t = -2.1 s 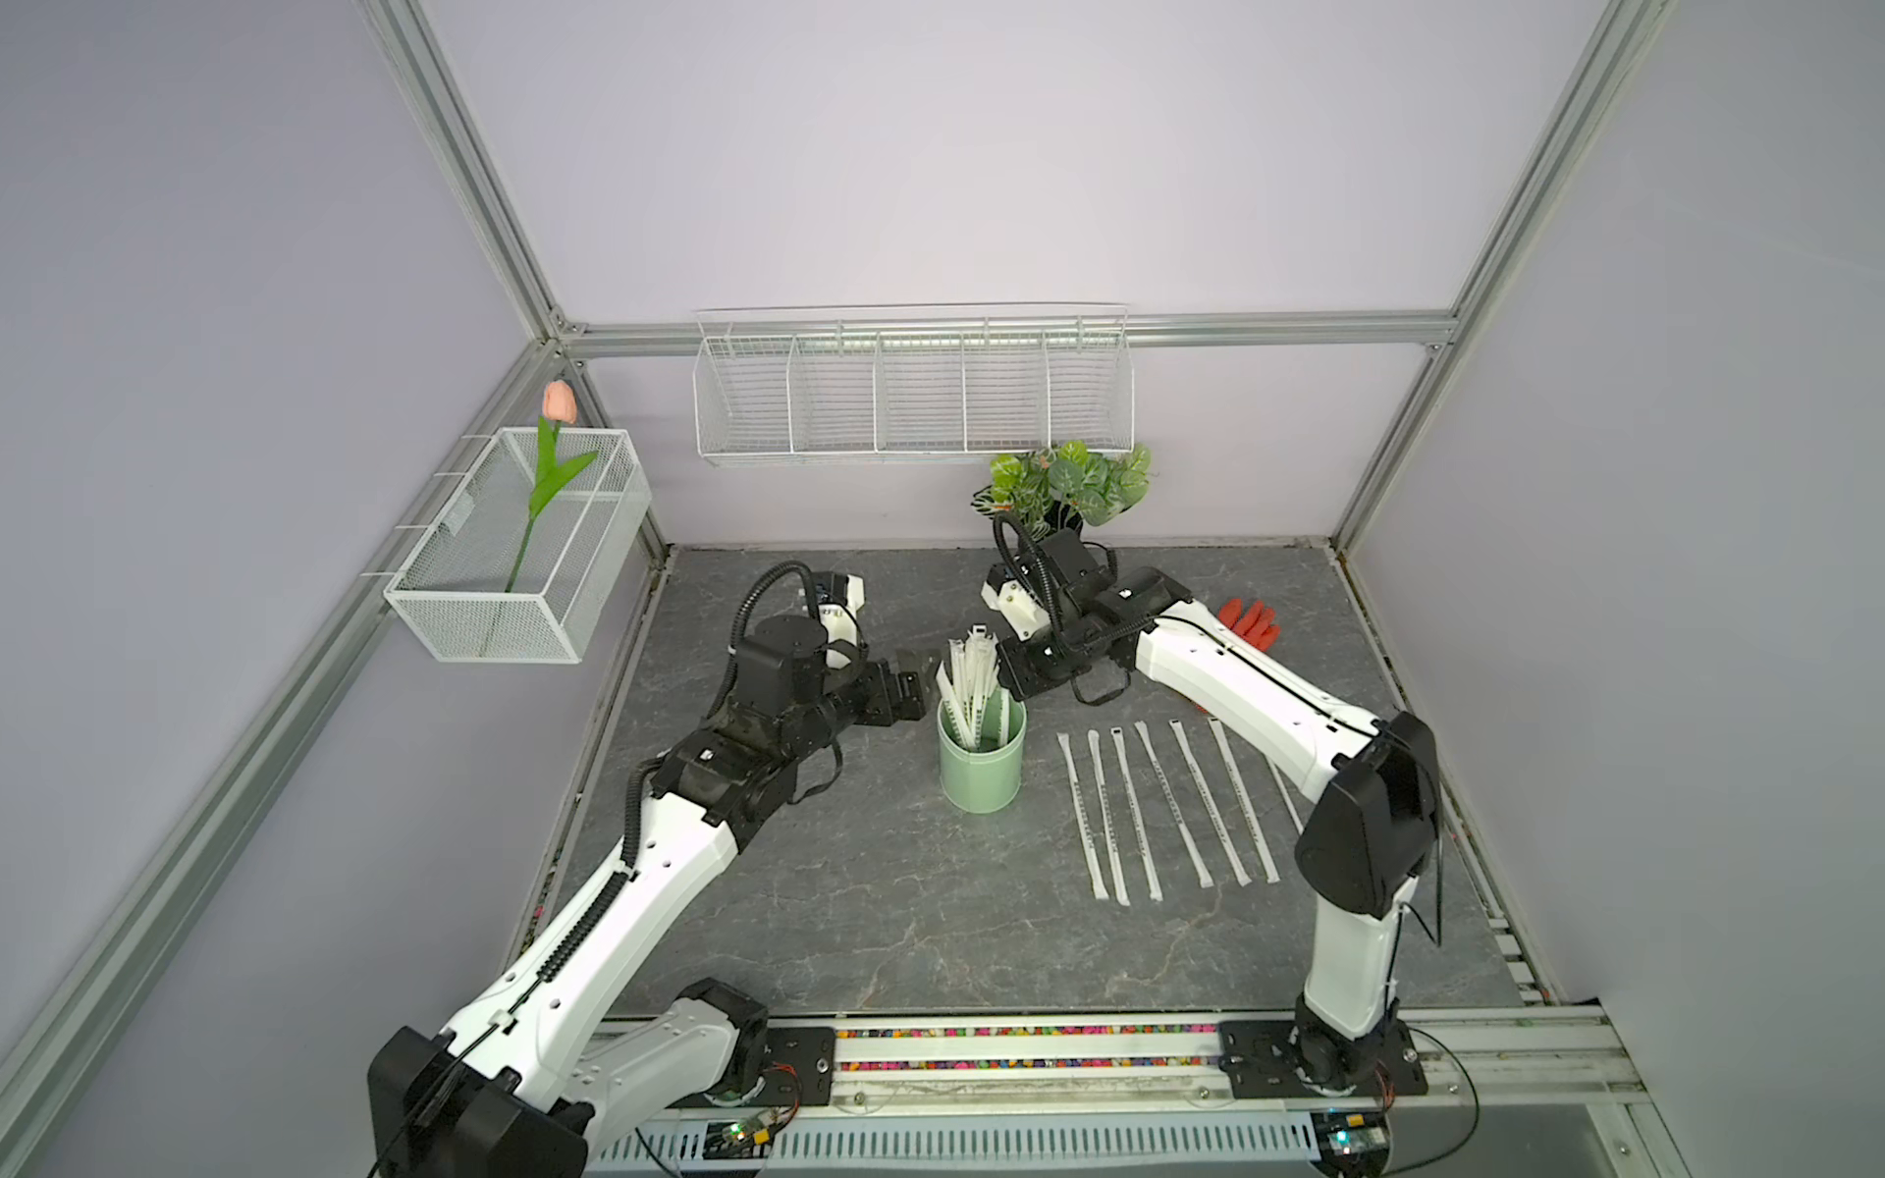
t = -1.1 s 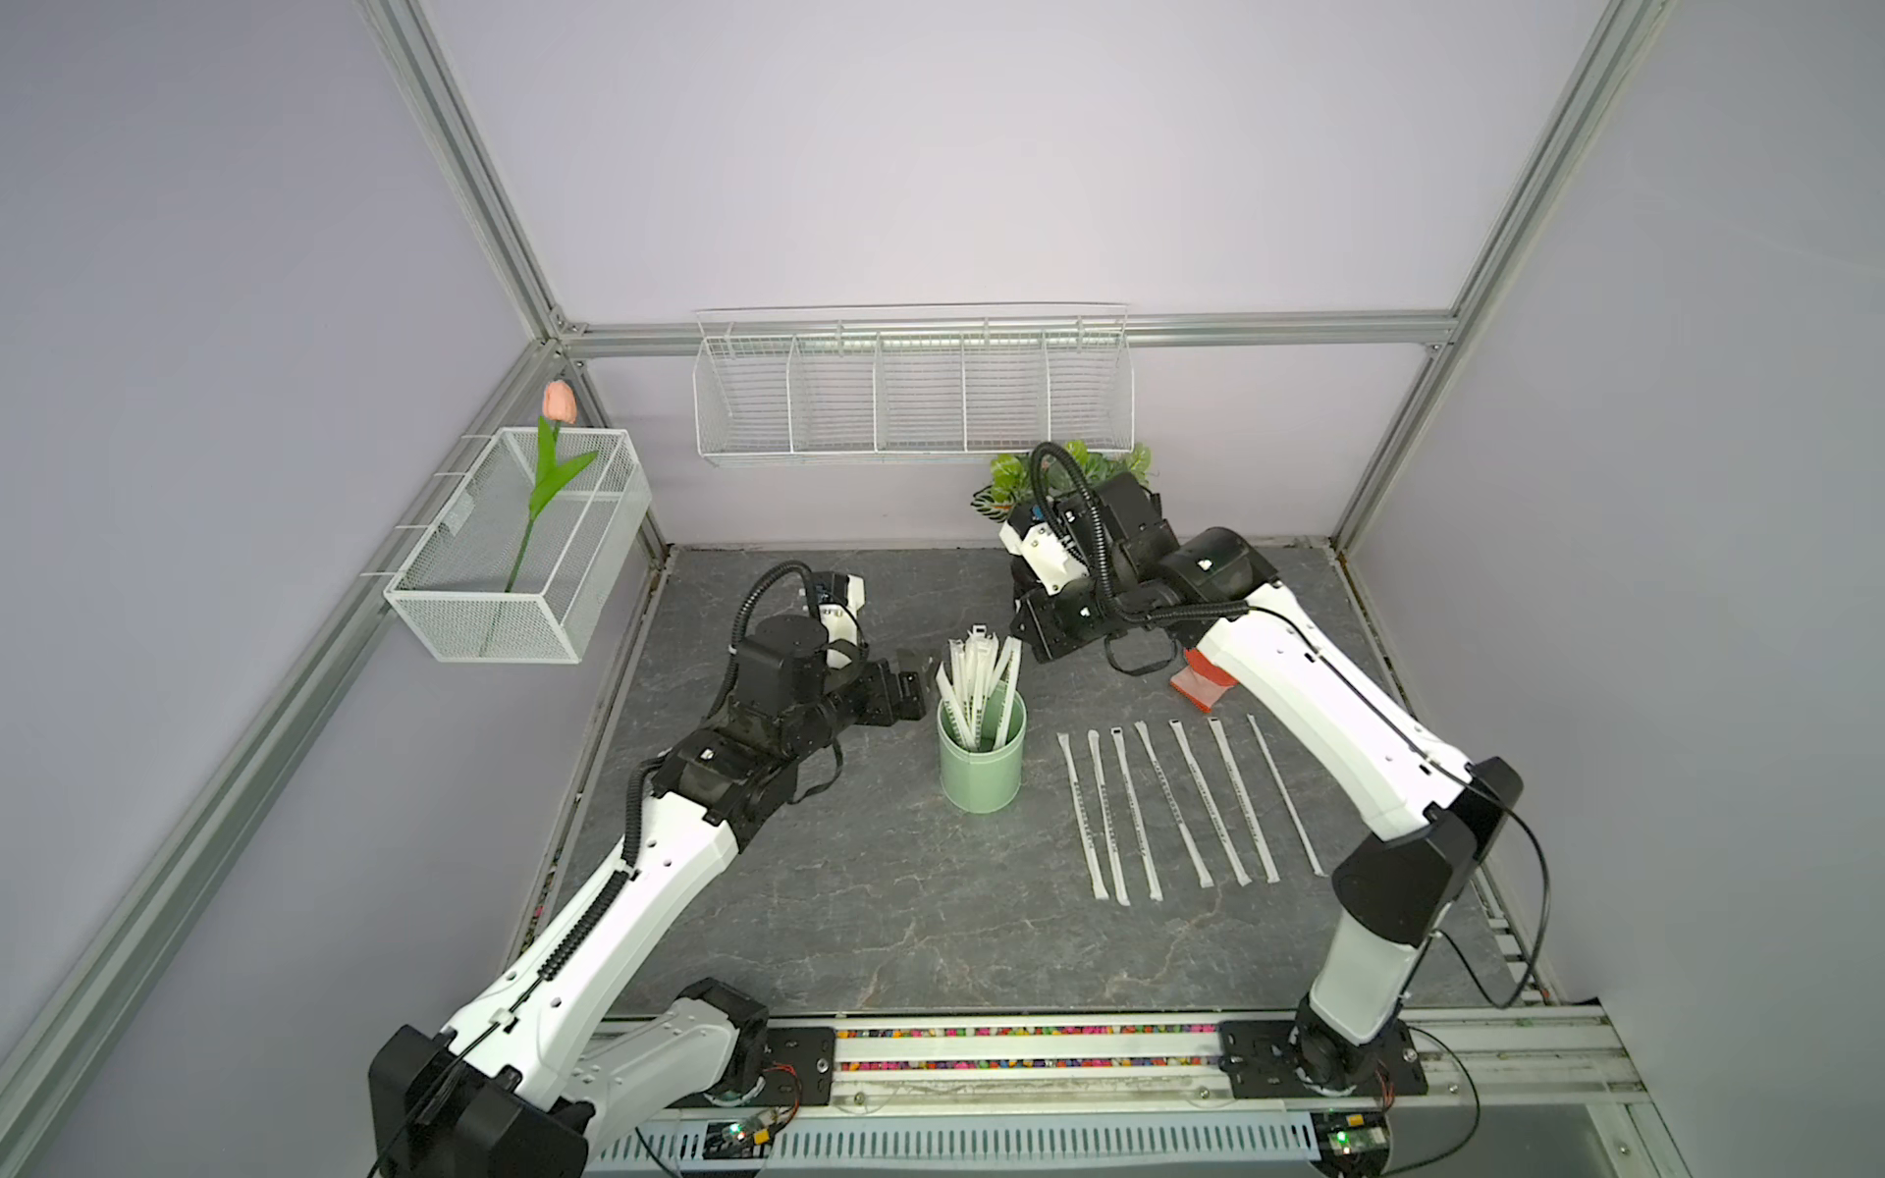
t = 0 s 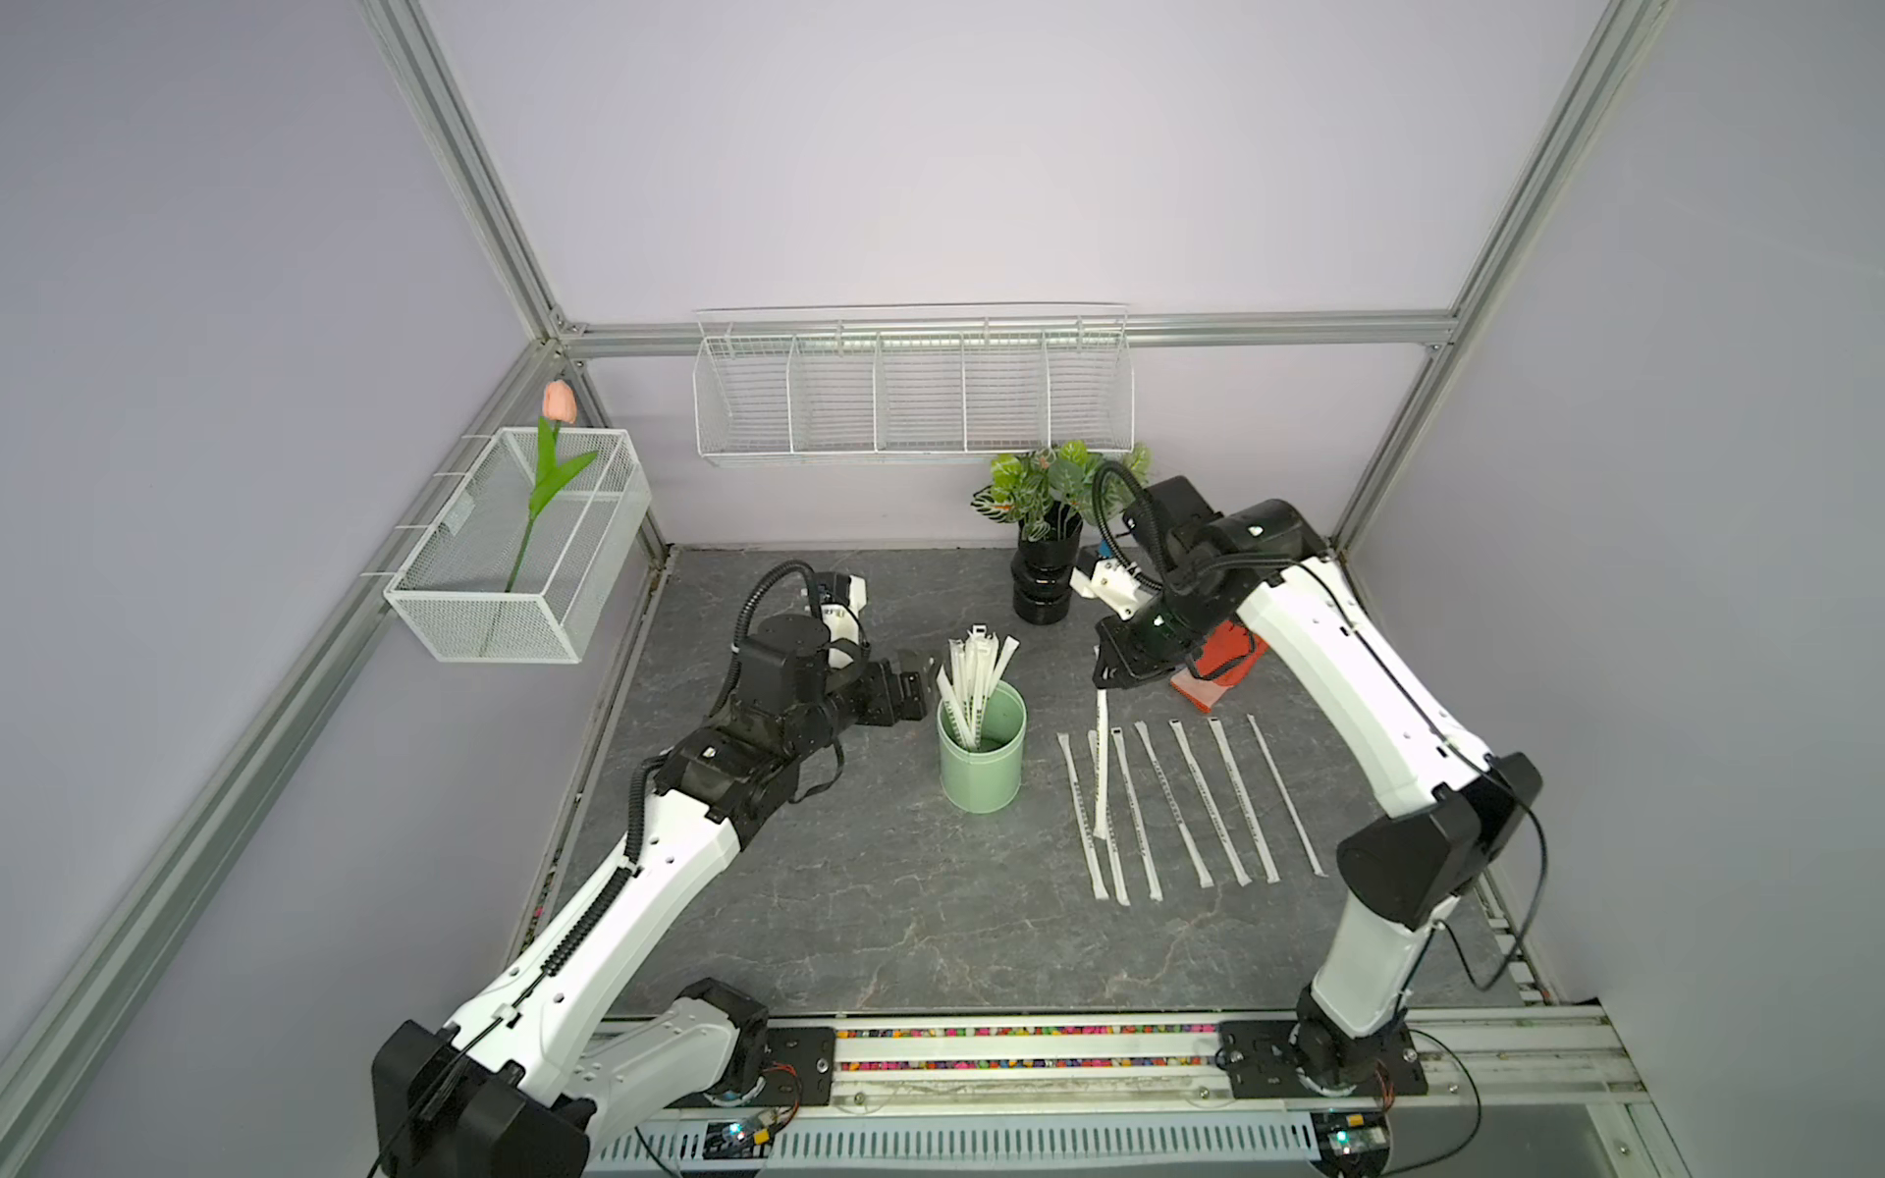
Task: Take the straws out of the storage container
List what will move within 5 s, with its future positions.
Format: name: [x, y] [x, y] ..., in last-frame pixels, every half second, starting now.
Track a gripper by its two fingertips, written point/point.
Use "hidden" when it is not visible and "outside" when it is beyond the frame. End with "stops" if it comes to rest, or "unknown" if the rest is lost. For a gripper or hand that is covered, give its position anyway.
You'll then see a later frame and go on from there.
white paper-wrapped straw: [1102, 757] [1075, 804] [1060, 819] stops
robot's right gripper: [1098, 685]/[1102, 684] [1068, 730]/[1071, 729] [1049, 745]/[1053, 744] [1039, 758]/[1044, 757] [1042, 755]/[1048, 755] [1043, 753]/[1050, 754] [1059, 737]/[1069, 736] [1075, 680]/[1092, 676] [1030, 661]/[1048, 655] [1001, 666]/[1020, 661] [994, 668]/[1009, 664]

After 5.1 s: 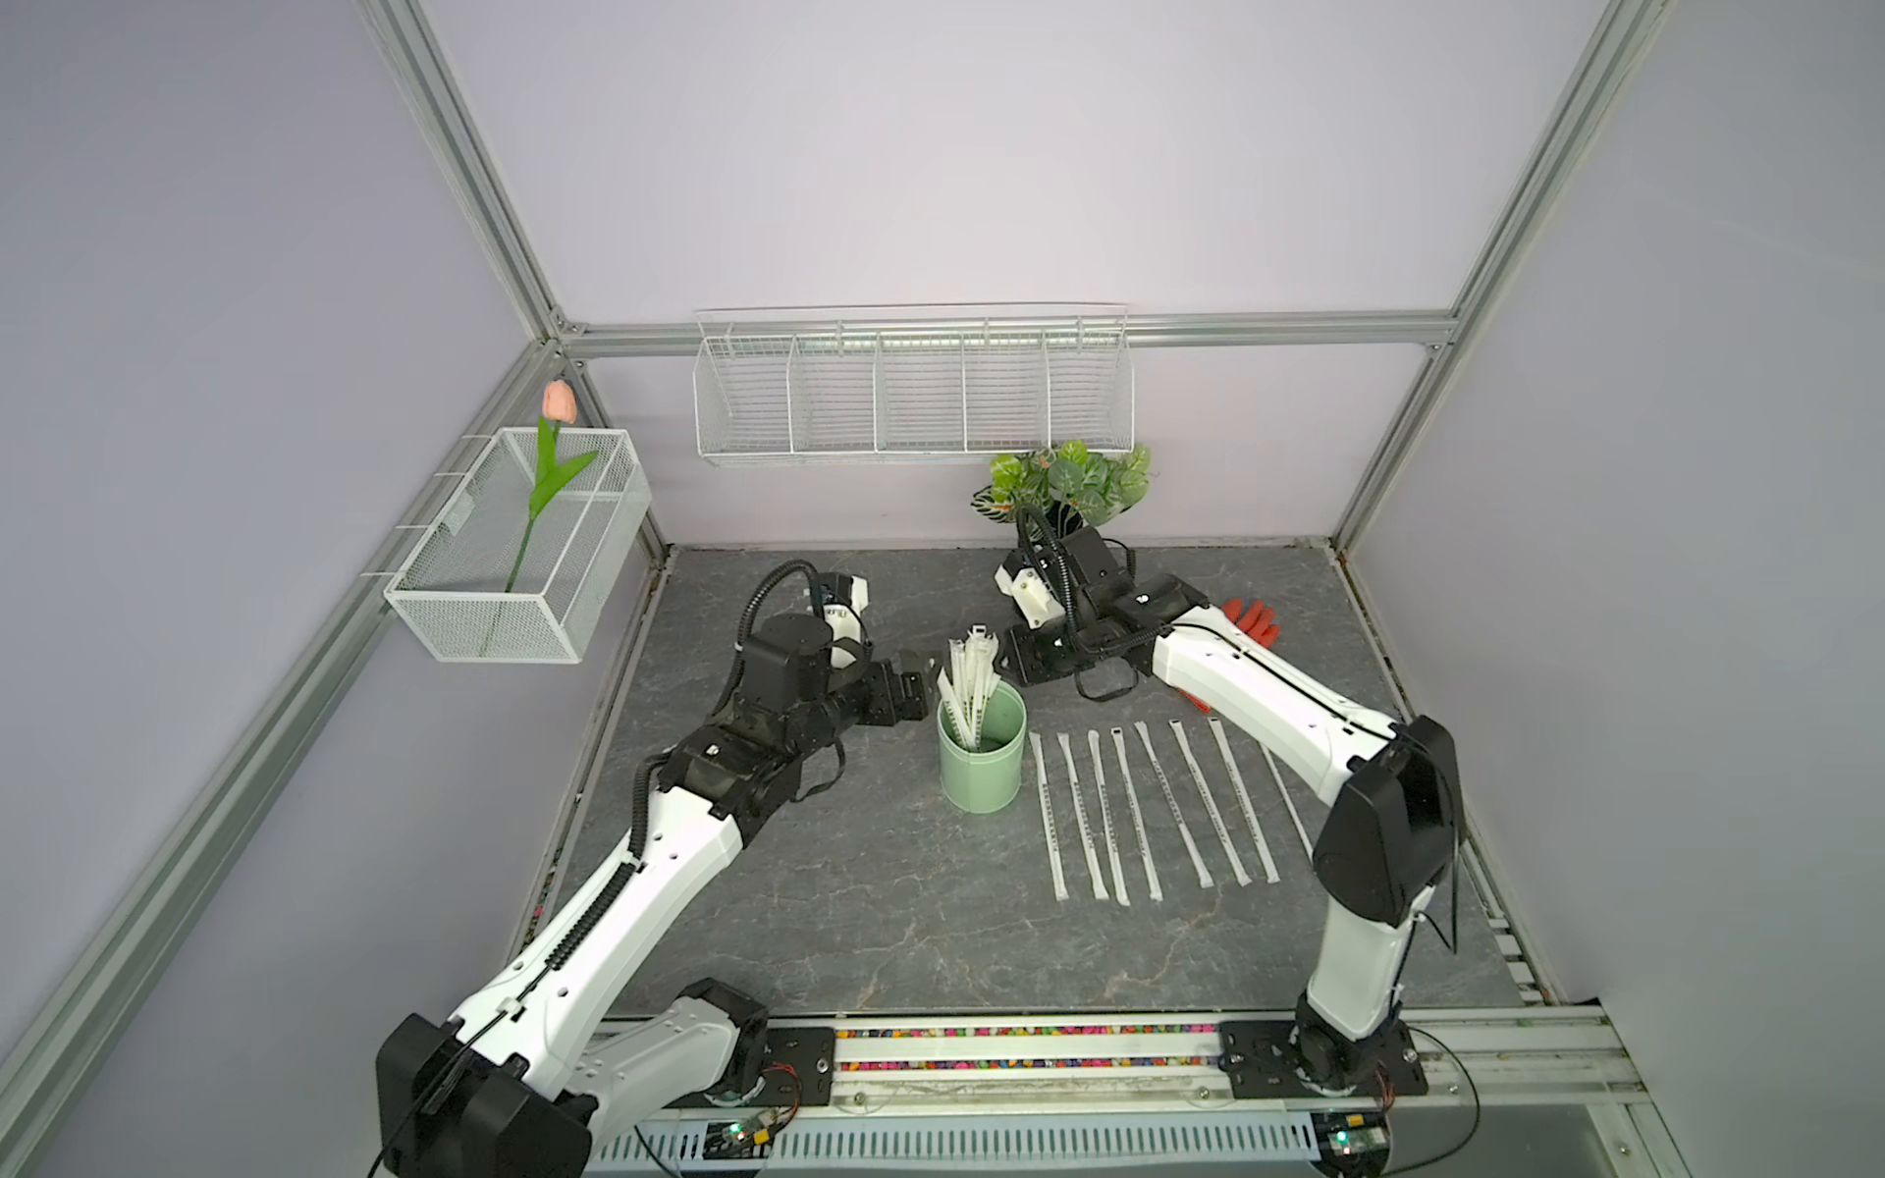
robot's right gripper: [994, 667]/[1008, 664] [991, 670]/[1003, 667] [995, 664]/[1002, 662] [1003, 659]/[1009, 657] [1003, 678]/[1009, 676] [1001, 677]/[1008, 674] [1003, 684]/[1024, 673] [988, 676]/[1012, 661] [959, 678]/[975, 667] [948, 700]/[961, 690] [944, 695]/[958, 686]

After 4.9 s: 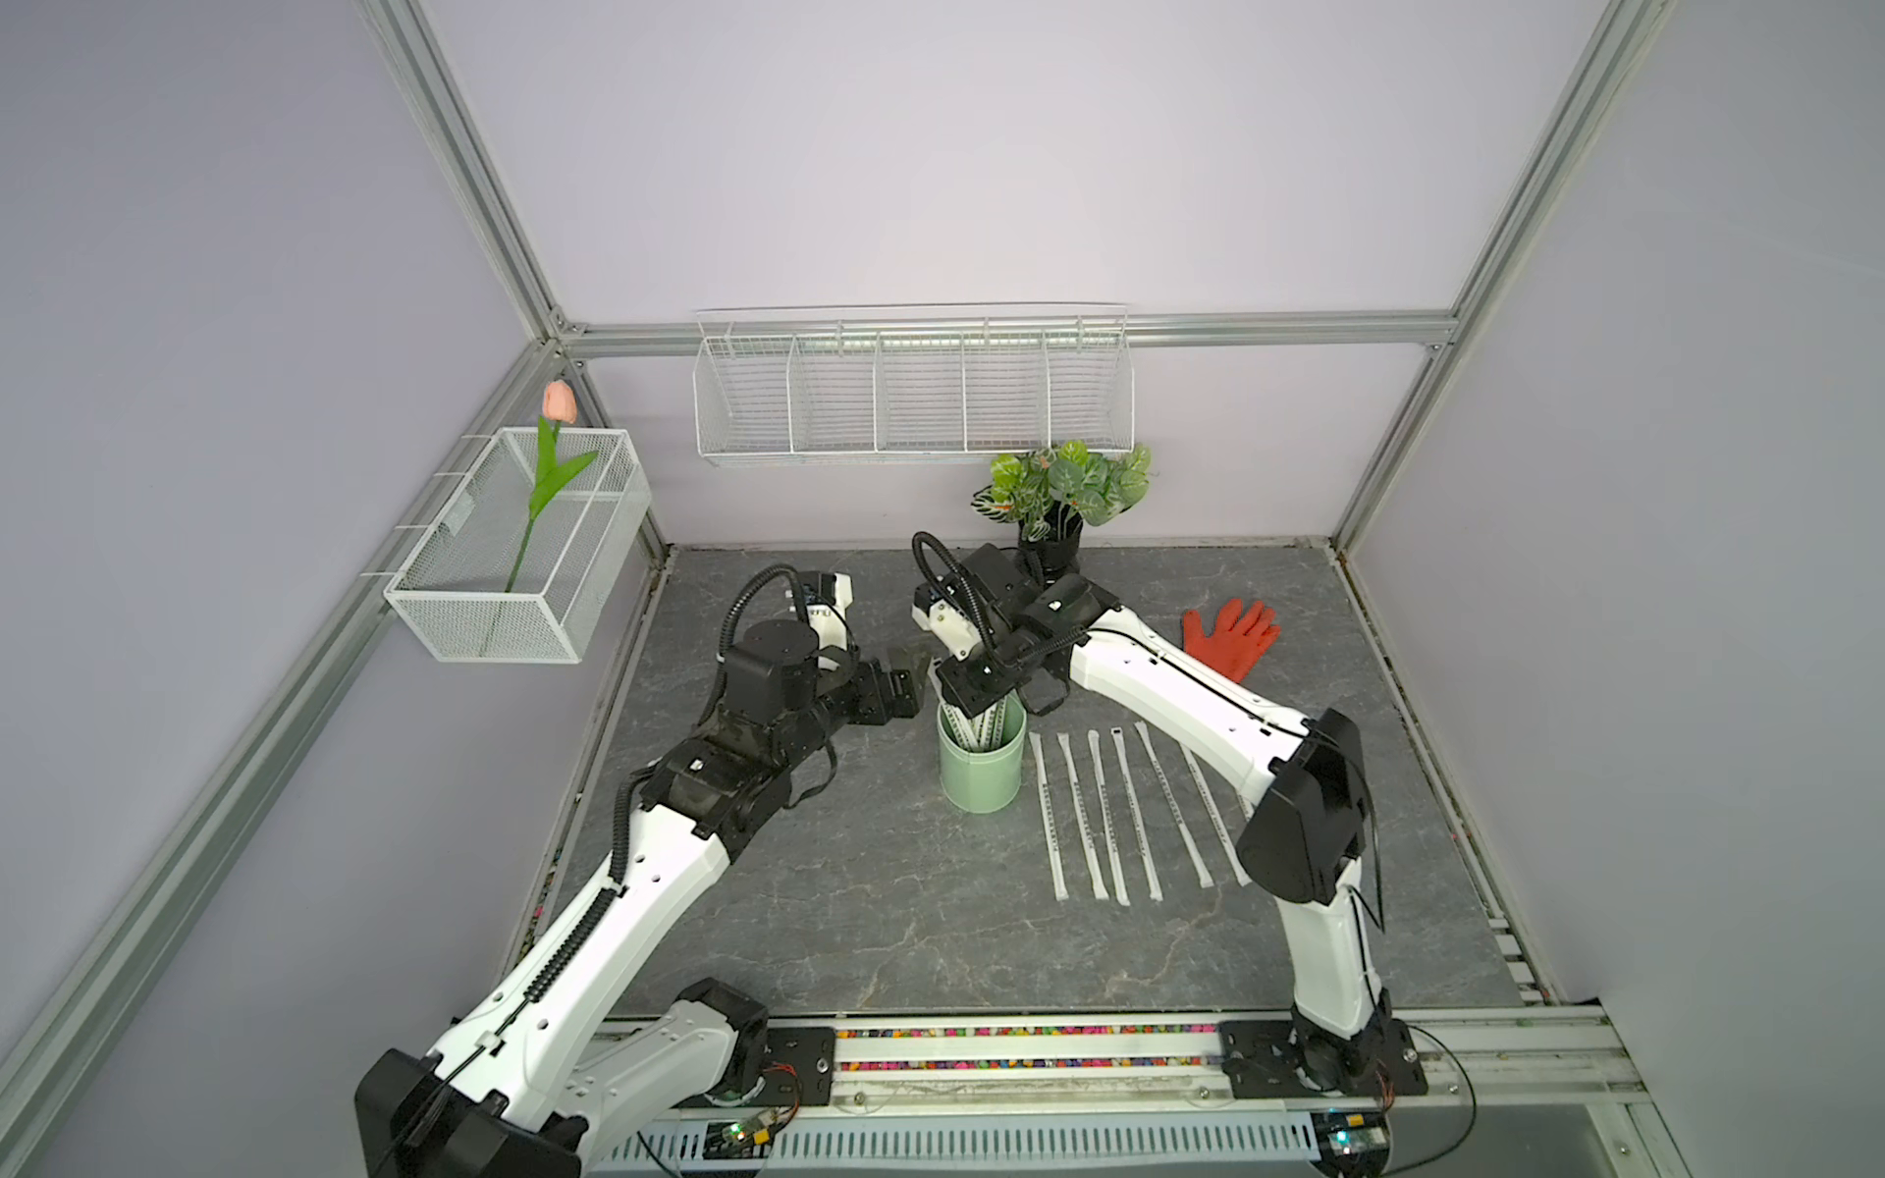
white paper-wrapped straw: [960, 724] [960, 723] [960, 722] [960, 707] [970, 690] [988, 668] [1087, 654] [1230, 697] [1315, 761] [1328, 783] [1321, 784]
robot's right gripper: [946, 698]/[960, 688] [944, 693]/[955, 685] [946, 693]/[956, 686] [954, 693]/[960, 689] [962, 669]/[968, 665] [982, 652]/[987, 648] [1076, 598]/[1082, 594] [1246, 668]/[1251, 667] [1304, 701]/[1308, 700] [1309, 724]/[1314, 723] [1303, 725]/[1308, 723]

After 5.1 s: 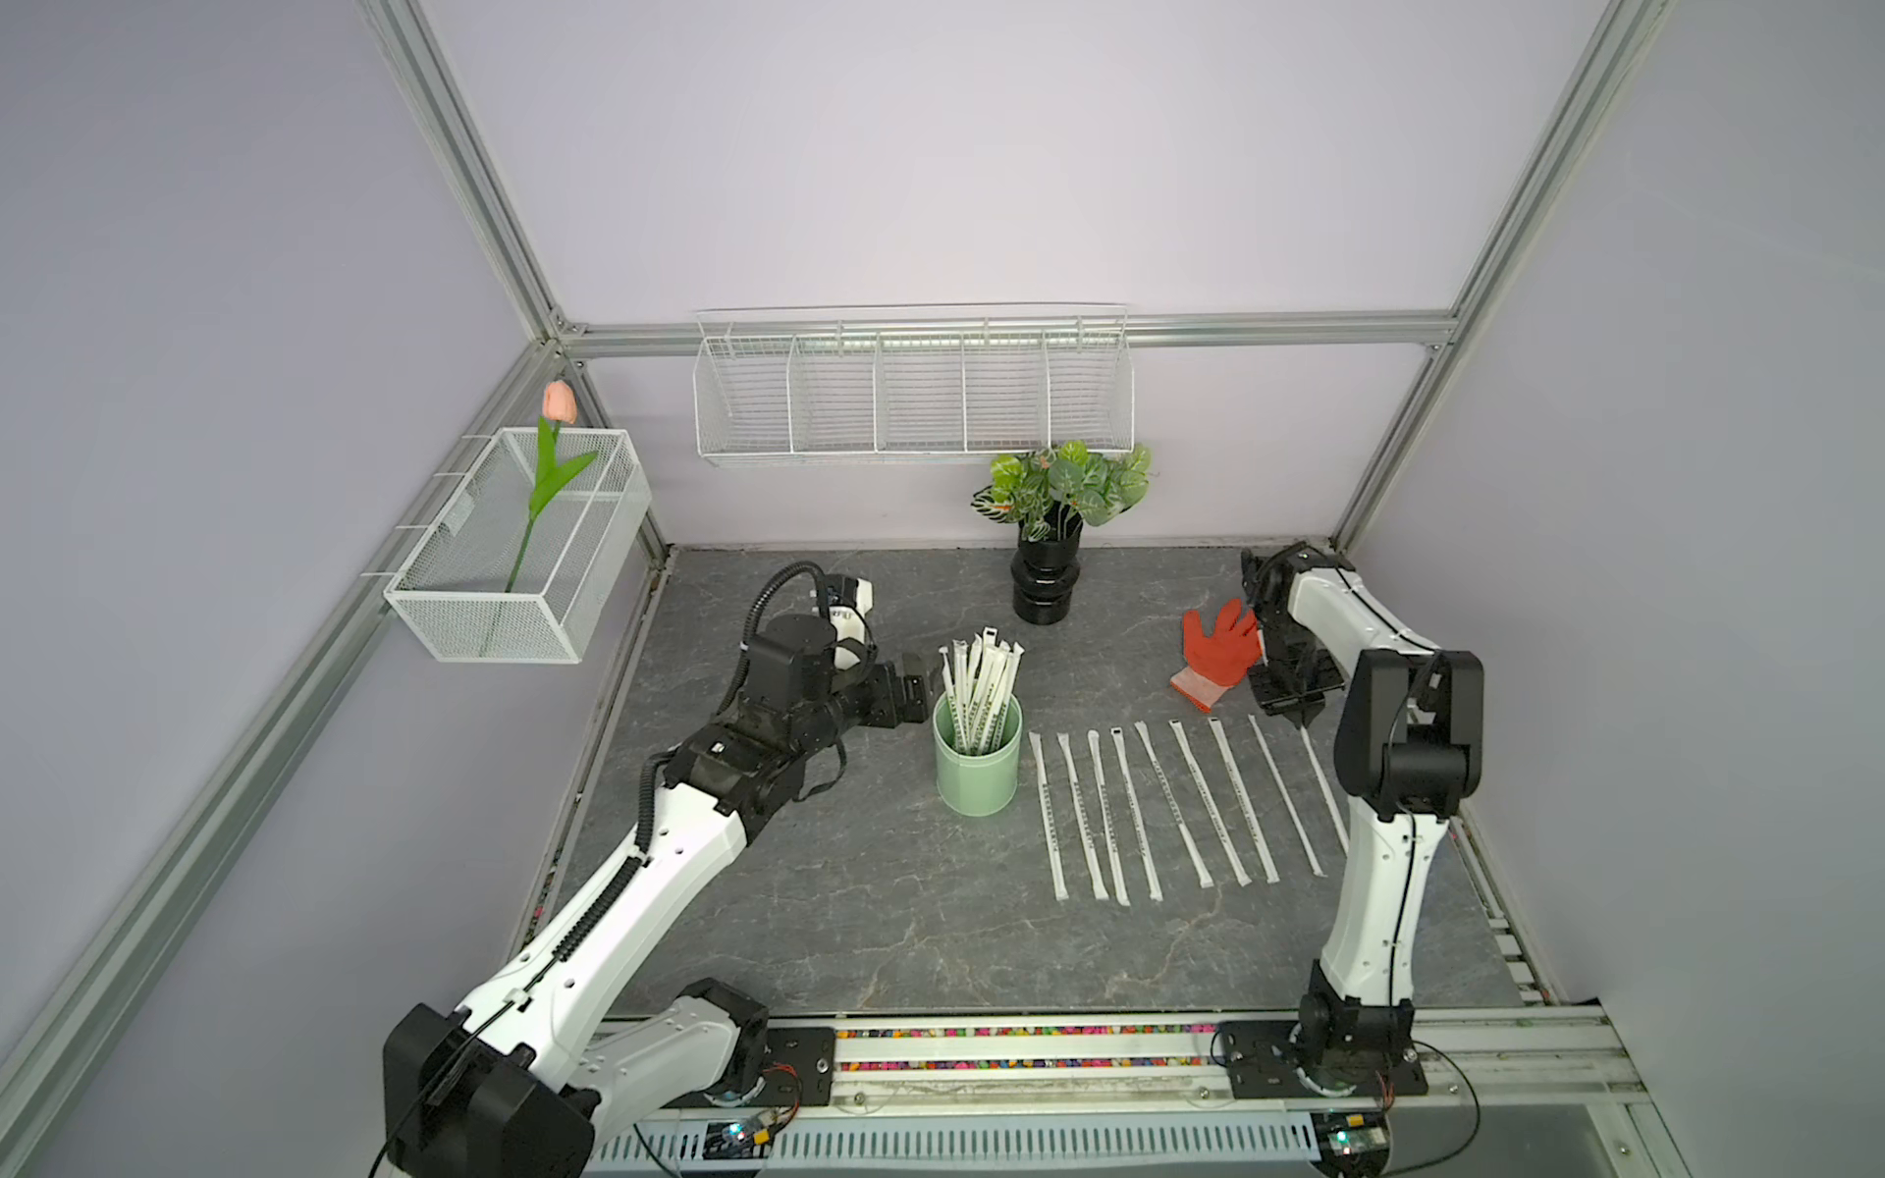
robot's right gripper: [1300, 726]/[1306, 725] [1290, 725]/[1300, 723] [1286, 719]/[1299, 717] [1169, 648]/[1191, 645] [995, 688]/[1018, 677] [936, 692]/[957, 681] [933, 692]/[953, 681] [935, 690]/[954, 679] [936, 688]/[949, 680] [942, 688]/[948, 684] [951, 665]/[954, 663]

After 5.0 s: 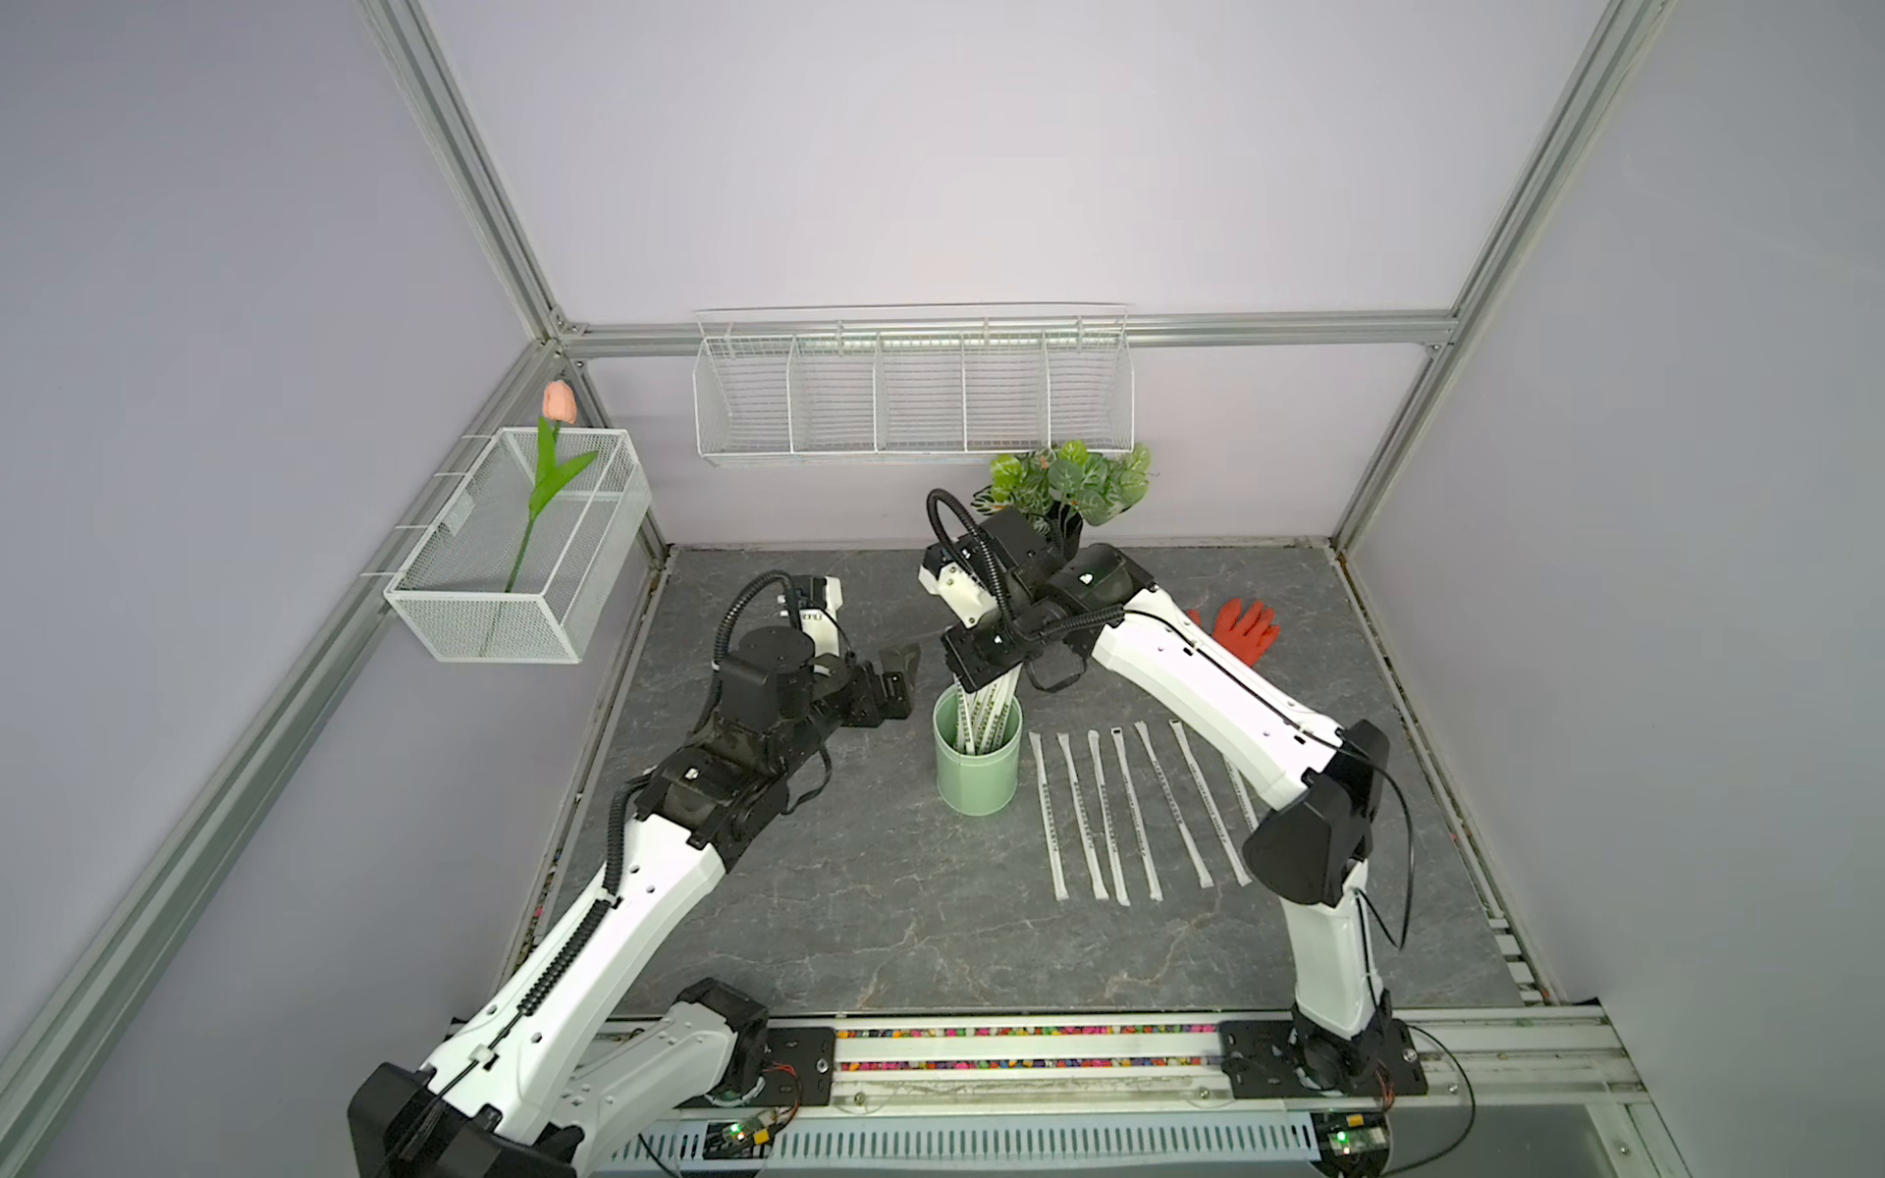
white paper-wrapped straw: [963, 701] [970, 670] [996, 656] [1081, 678] [1255, 739] [1328, 772] [1352, 783] [1352, 783] [1340, 780] stops
robot's right gripper: [951, 665]/[954, 663] [968, 631]/[971, 629] [983, 616]/[986, 614] [1085, 607]/[1088, 605] [1254, 667]/[1258, 666] [1318, 700]/[1322, 699] [1334, 712]/[1337, 712] [1333, 720]/[1337, 719] [1321, 728]/[1327, 727] stops

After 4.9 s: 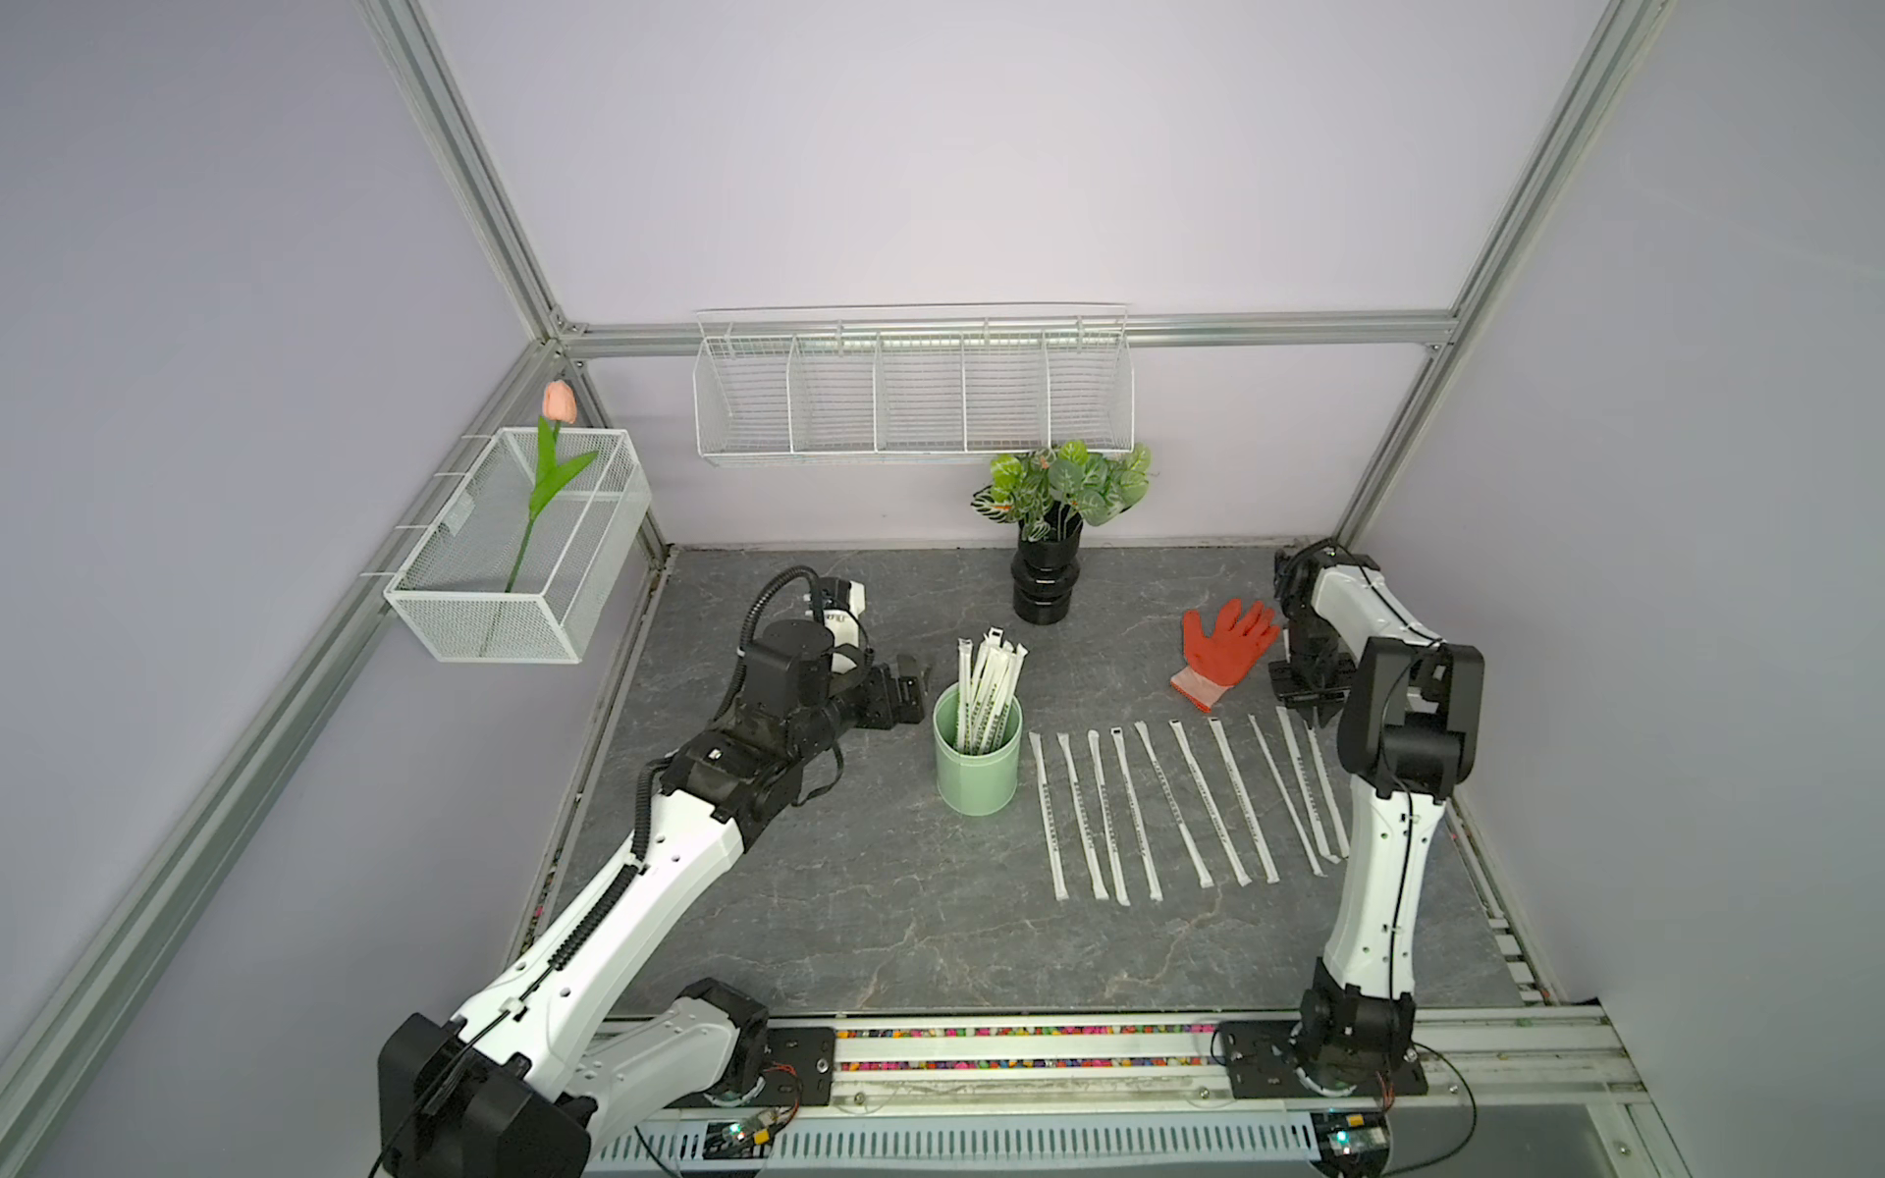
robot's right gripper: [1311, 726]/[1323, 725] [1272, 648]/[1293, 648] [1106, 662]/[1130, 655] [993, 681]/[1014, 672] [961, 681]/[976, 674] stops

